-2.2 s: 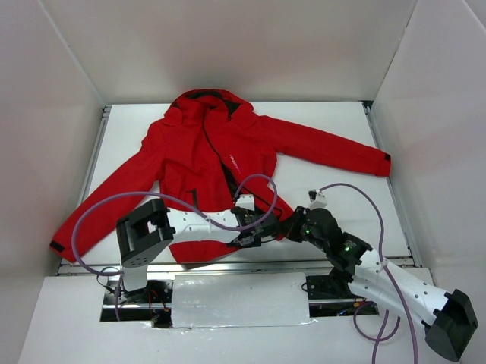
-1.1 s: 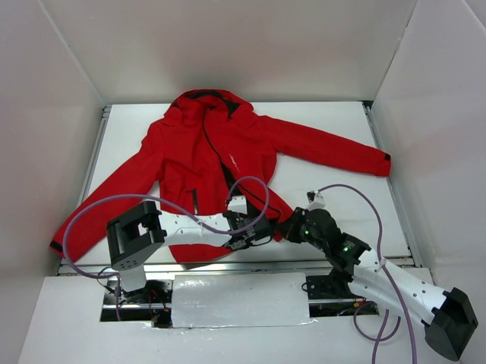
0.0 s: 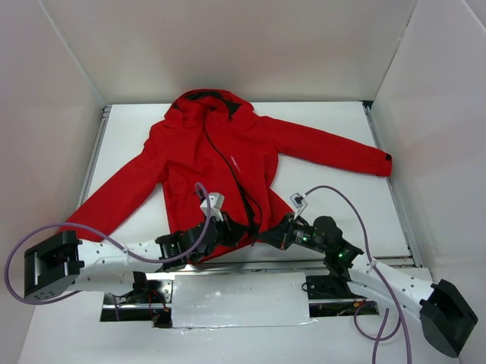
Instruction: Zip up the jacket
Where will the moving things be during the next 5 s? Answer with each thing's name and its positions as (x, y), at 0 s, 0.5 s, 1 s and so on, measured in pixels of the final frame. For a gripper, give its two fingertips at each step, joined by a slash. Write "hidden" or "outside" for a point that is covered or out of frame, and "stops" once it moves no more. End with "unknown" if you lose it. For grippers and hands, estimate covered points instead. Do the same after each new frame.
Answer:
robot's right gripper: (257, 236)/(257, 236) (255, 236)/(255, 236) (254, 235)/(254, 235) (253, 235)/(253, 235) (253, 235)/(253, 235) (253, 234)/(253, 234) (254, 233)/(254, 233) (255, 232)/(255, 232) (256, 230)/(256, 230) (257, 224)/(257, 224) (258, 221)/(258, 221)

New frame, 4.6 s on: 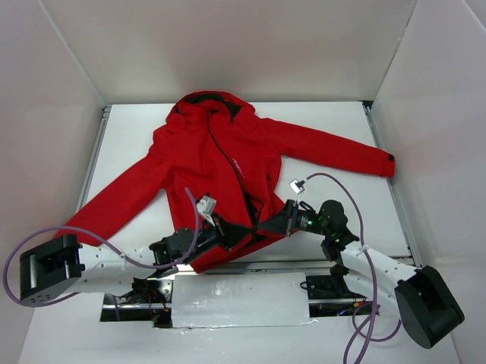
robot's left gripper: (251, 229)/(251, 229) (252, 227)/(252, 227) (252, 232)/(252, 232) (251, 248)/(251, 248) (251, 249)/(251, 249) (254, 247)/(254, 247) (255, 246)/(255, 246) stops
robot's right gripper: (257, 224)/(257, 224) (257, 219)/(257, 219) (257, 225)/(257, 225) (261, 223)/(262, 223) (267, 217)/(273, 216) (261, 260)/(265, 261) (252, 262)/(257, 264) (253, 255)/(257, 257) stops

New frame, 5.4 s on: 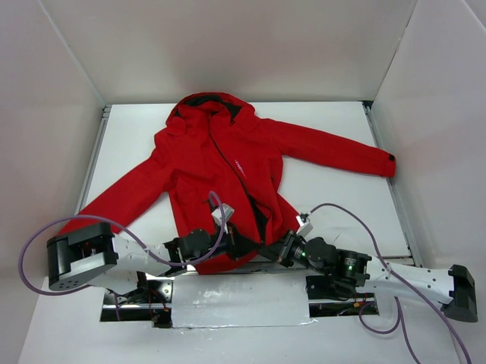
red hooded jacket: (221, 177) (221, 176) (221, 176) (221, 177) (222, 179) (223, 181) (228, 184) (238, 178) stops
robot's left gripper: (259, 244)/(259, 244) (259, 240)/(259, 240) (260, 238)/(260, 238) (262, 245)/(262, 245) (258, 248)/(258, 248) (256, 260)/(256, 260) (251, 273)/(251, 273) (240, 261)/(240, 261) (227, 250)/(248, 255) (142, 169)/(165, 152) (90, 189)/(116, 169)
robot's right gripper: (258, 250)/(258, 250) (258, 243)/(258, 243) (259, 240)/(259, 240) (256, 233)/(256, 233) (251, 213)/(251, 213) (232, 161)/(232, 161) (227, 108)/(227, 108) (248, 80)/(248, 80) (255, 54)/(264, 68) (306, 112)/(330, 115) (360, 195)/(386, 196)

